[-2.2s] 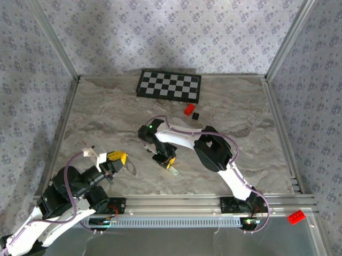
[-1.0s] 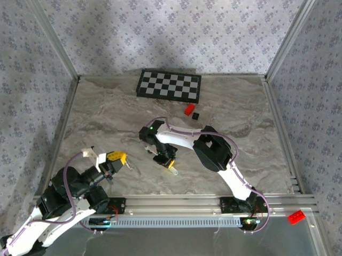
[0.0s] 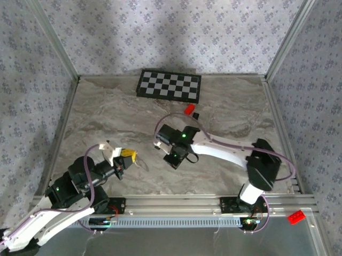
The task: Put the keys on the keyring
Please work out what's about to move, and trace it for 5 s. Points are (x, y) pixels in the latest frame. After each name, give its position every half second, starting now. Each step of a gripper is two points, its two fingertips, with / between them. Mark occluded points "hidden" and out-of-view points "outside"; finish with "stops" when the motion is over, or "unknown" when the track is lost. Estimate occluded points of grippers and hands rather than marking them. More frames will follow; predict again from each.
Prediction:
metal keyring plate: (138, 162) (151, 160) (159, 159) (164, 164) (165, 166) (167, 168) stops
key with pale green tag: hidden (179, 161) (179, 158) (174, 160) (172, 161) stops
robot's left gripper: (135, 152)/(135, 152) (147, 147)/(147, 147) (155, 147)/(155, 148) (159, 151)/(159, 151) (161, 155)/(161, 155) (164, 157)/(164, 157) stops
robot's right gripper: (172, 162)/(172, 161) (179, 154)/(179, 154) (179, 153)/(179, 153) (174, 159)/(174, 159) (172, 160)/(172, 160) stops

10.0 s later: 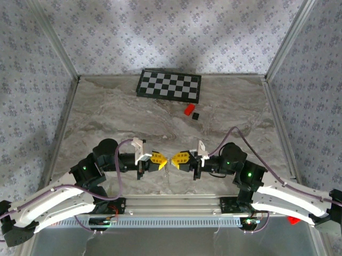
metal keyring plate: (167, 172) (168, 172) (168, 171) (168, 172) (168, 172) (168, 174) (167, 176) (168, 177) (167, 178) stops
key with pale green tag: (172, 162) (172, 162) (172, 163) (172, 163) (171, 163) (171, 164) (170, 165) (170, 167) (170, 169) (171, 172) (171, 173)
robot's right gripper: (172, 160)/(172, 160) (172, 160)/(172, 160) (172, 161)/(172, 161) (171, 162)/(171, 161) (171, 162)/(171, 162) (171, 164)/(171, 164) (171, 165)/(171, 165) (171, 166)/(171, 166) (171, 169)/(171, 169) stops

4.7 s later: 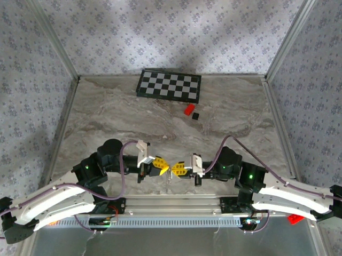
metal keyring plate: (168, 180) (169, 177) (169, 170) (169, 172) (170, 172) (171, 172) (172, 172) (172, 171) (175, 171) (175, 171) (177, 173)
key with pale green tag: (171, 173) (172, 171) (173, 166) (173, 168) (173, 168) (173, 169) (173, 169) (173, 168) (176, 170) (176, 169) (178, 172)
robot's left gripper: (168, 165)/(168, 165) (168, 163)/(168, 163) (169, 158)/(169, 158) (169, 160)/(169, 160) (169, 160)/(169, 160) (170, 161)/(170, 161) (170, 161)/(170, 161) (170, 160)/(170, 163) (167, 155)/(168, 162) (172, 156)/(173, 161) (173, 158)/(174, 162)
robot's right gripper: (172, 171)/(172, 171) (175, 173)/(175, 170) (182, 173)/(183, 166) (179, 166)/(180, 160) (174, 165)/(175, 161) (173, 165)/(174, 160) (172, 164)/(172, 162) (172, 164)/(172, 163) (177, 162)/(177, 162) stops

